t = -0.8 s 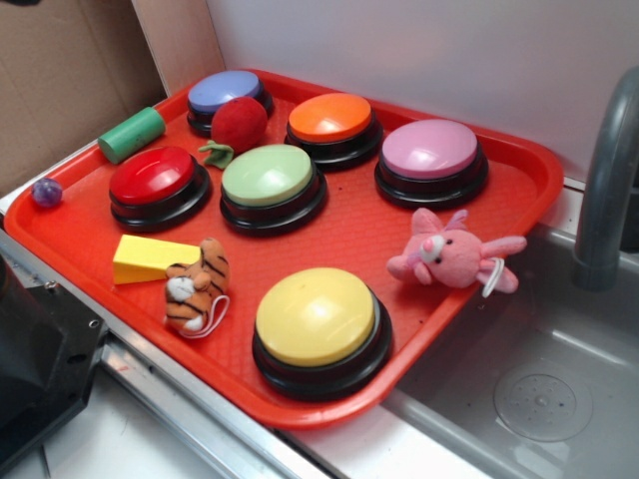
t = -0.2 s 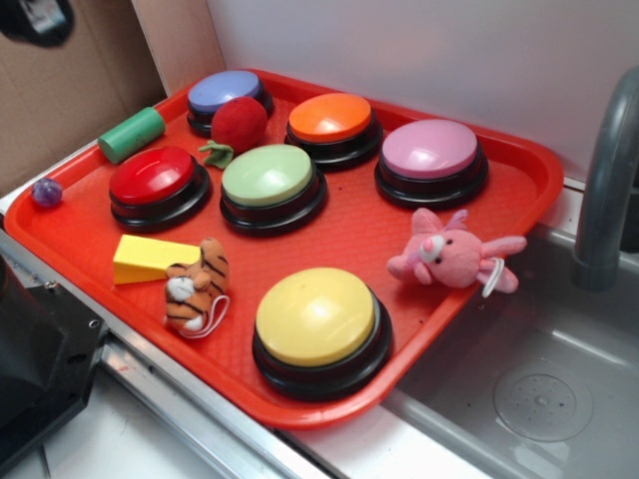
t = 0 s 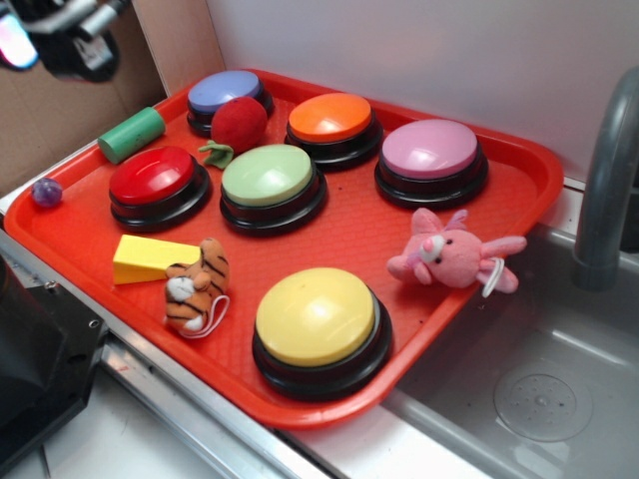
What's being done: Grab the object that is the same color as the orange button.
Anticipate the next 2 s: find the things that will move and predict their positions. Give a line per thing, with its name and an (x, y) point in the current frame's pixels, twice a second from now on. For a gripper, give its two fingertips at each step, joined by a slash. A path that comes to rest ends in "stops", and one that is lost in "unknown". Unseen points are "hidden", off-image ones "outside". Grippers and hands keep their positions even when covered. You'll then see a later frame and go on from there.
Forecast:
robot's right gripper: (36, 67)/(95, 74) (123, 151)/(196, 147) (190, 234)/(263, 224) (201, 273)/(276, 261) (207, 284)/(262, 276)

